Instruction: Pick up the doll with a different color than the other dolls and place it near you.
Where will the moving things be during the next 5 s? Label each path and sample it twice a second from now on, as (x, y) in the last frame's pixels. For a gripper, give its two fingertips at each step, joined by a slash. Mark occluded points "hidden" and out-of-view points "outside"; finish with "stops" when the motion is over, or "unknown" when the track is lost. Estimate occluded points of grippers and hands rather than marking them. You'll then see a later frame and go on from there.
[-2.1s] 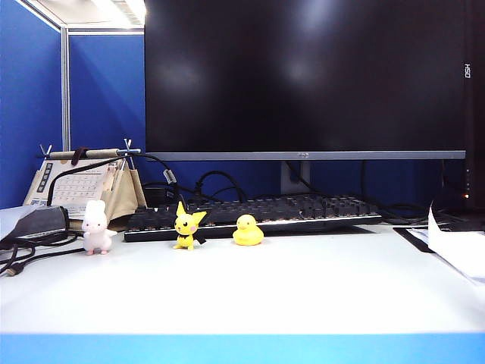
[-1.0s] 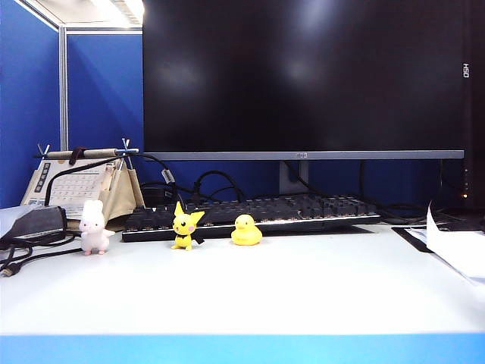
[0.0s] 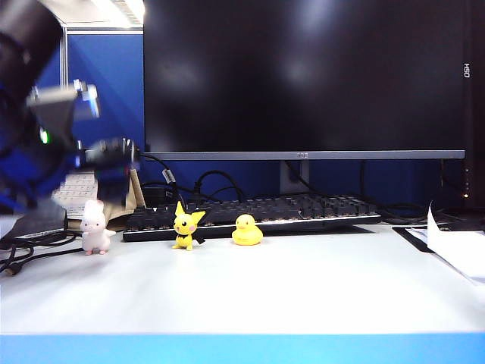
white rabbit doll: (95, 229) (95, 229) (95, 229) (95, 229) (95, 229) hidden (83, 228) stops
robot's left gripper: (66, 210)/(125, 202) (76, 231)/(134, 217) (51, 247)/(109, 231) (75, 233)/(129, 219) (84, 236)/(116, 227) (99, 236)/(100, 235) (60, 240)/(125, 224) (45, 221)/(105, 207) (63, 228)/(121, 216) (50, 222)/(104, 211) (62, 240)/(110, 229)

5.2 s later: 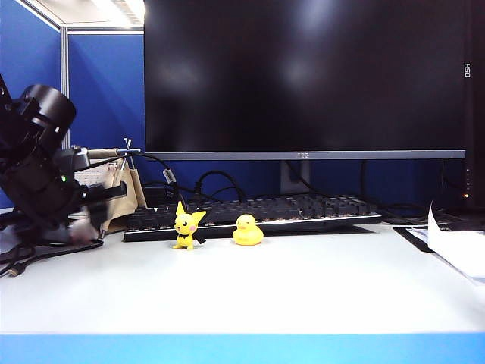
white rabbit doll: (83, 229) (85, 229) (92, 218) (107, 199) (137, 182) (219, 177) (230, 202) (227, 232) (224, 262) (224, 268) (224, 272)
robot's left gripper: (73, 240)/(105, 232) (82, 238)/(99, 234) (93, 236)/(110, 232) (96, 203)/(113, 198) (128, 193)/(145, 189) (221, 185)/(240, 179) (238, 221)/(262, 216) (219, 253)/(245, 249) (214, 279)/(239, 276) (216, 278)/(241, 275) (202, 278)/(259, 272)

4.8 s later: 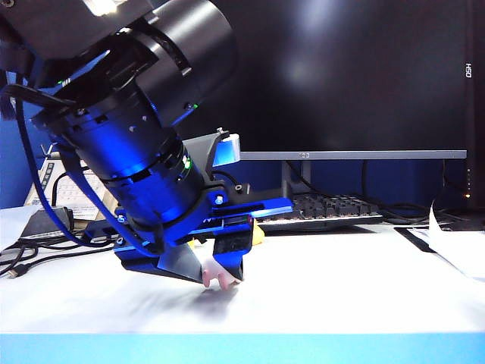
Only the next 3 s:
robot's left gripper: (212, 279)/(245, 274) (210, 269)/(263, 262) (200, 169)/(245, 160) (174, 129)/(176, 128) (34, 131)/(36, 130) outside outside

